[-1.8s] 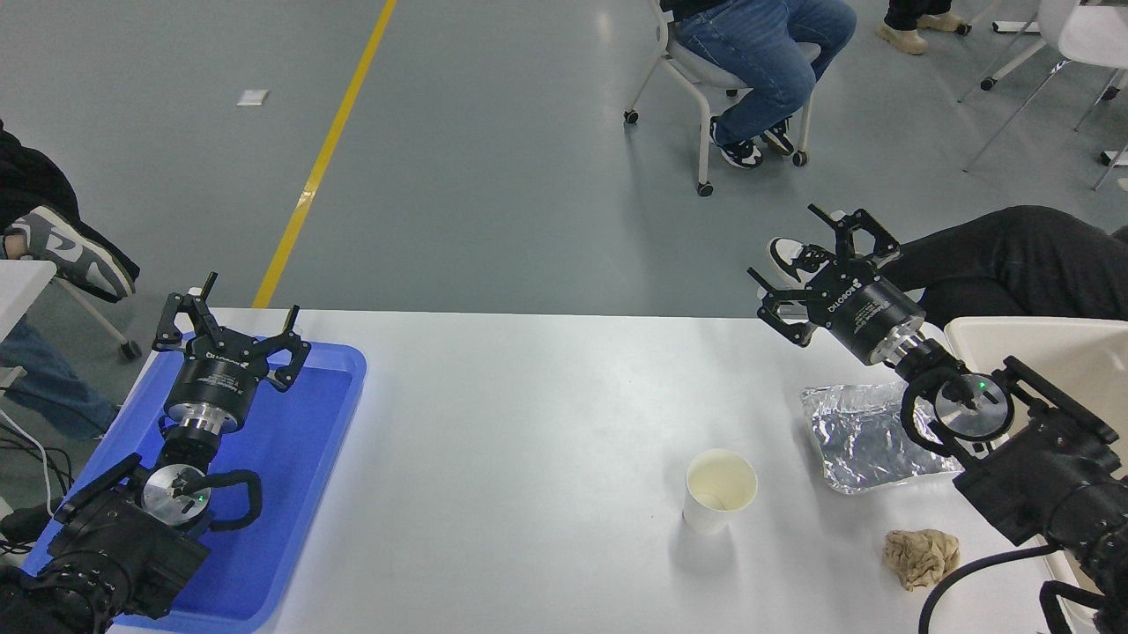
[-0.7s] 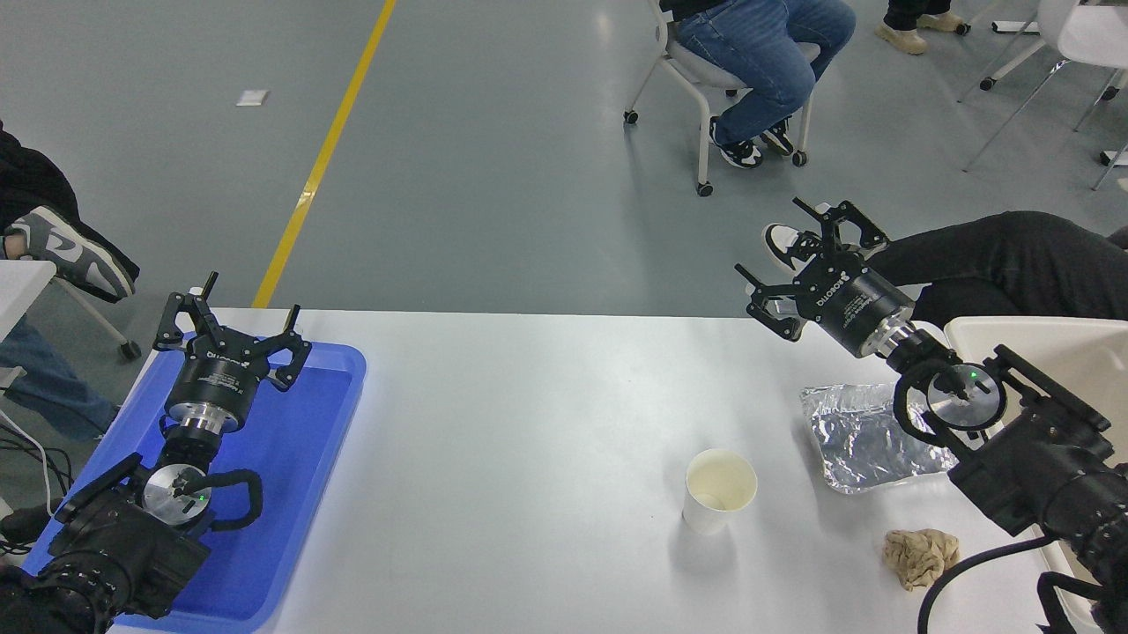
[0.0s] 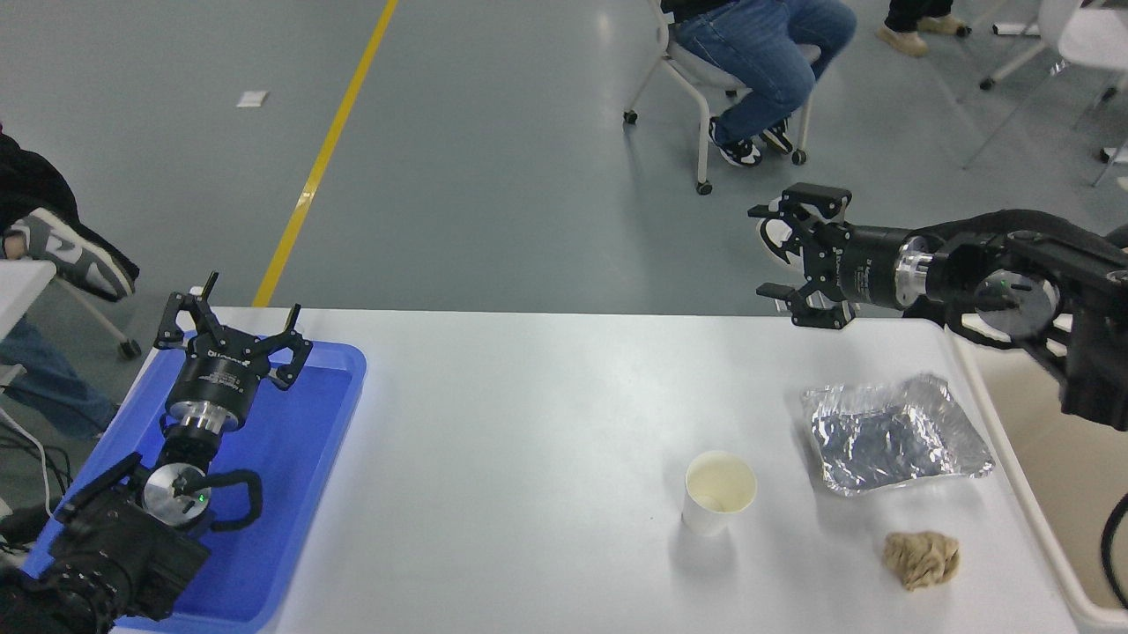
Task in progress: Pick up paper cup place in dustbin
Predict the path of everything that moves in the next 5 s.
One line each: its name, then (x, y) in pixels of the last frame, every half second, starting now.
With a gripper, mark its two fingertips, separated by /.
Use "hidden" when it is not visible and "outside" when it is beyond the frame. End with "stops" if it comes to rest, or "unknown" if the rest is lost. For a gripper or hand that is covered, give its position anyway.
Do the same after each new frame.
robot's right gripper: (752, 223)/(764, 294) (776, 269)/(838, 301) (857, 326)/(943, 316) (854, 382)/(956, 373) (783, 393)/(889, 385) (764, 366)/(865, 356) (725, 388)/(810, 375) (709, 442)/(785, 429) (716, 473)/(785, 459) (736, 485)/(784, 476) (761, 484)/(761, 484)

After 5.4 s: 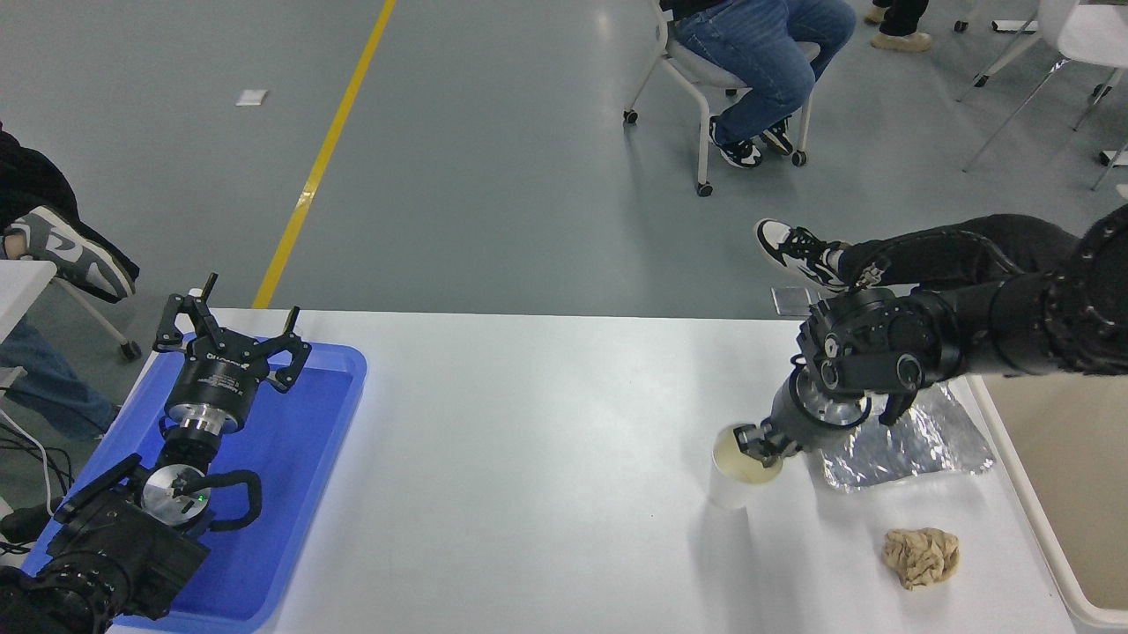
white paper cup: (744, 467) (782, 396) (822, 333) (866, 319) (982, 305) (1114, 301) hidden hidden (1092, 465) (1047, 518) hidden
robot's right gripper: (770, 464)/(770, 464) (819, 378)/(819, 378) (862, 322)/(862, 322) (895, 310)/(895, 310) (1027, 292)/(1027, 292) outside outside outside outside (1109, 444)/outside (997, 356)/(1058, 402)

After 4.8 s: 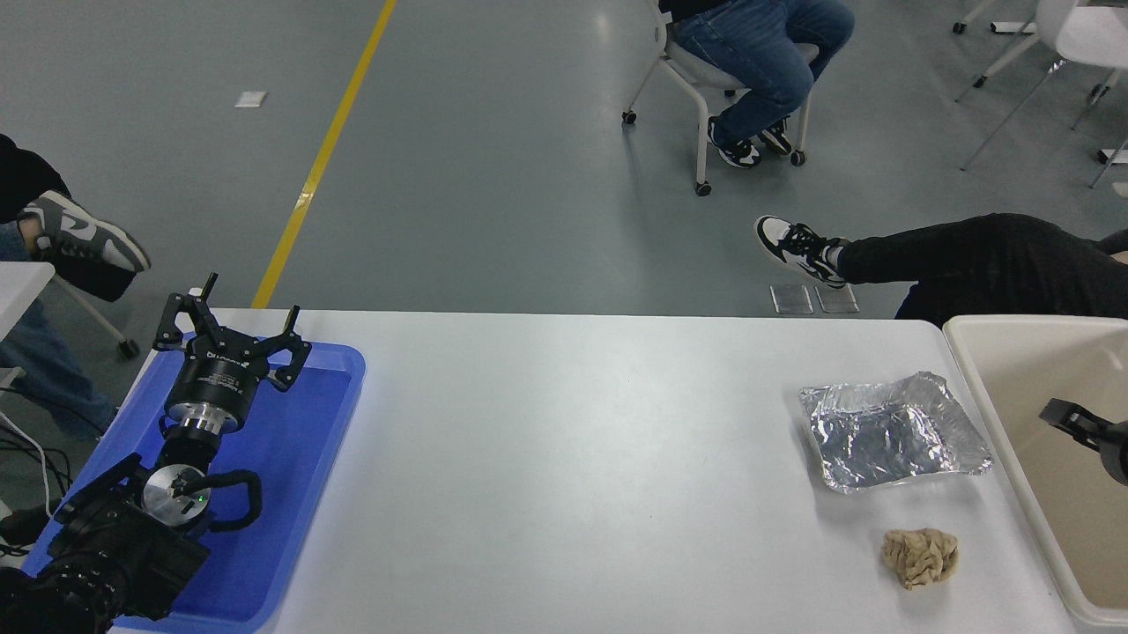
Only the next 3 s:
robot's right gripper: (1048, 404)/(1122, 448) (945, 316)/(999, 362) (911, 297)/(980, 324) (896, 330)/(979, 329) (813, 368)/(905, 356) (767, 399)/(867, 382) (821, 393)/(927, 386)

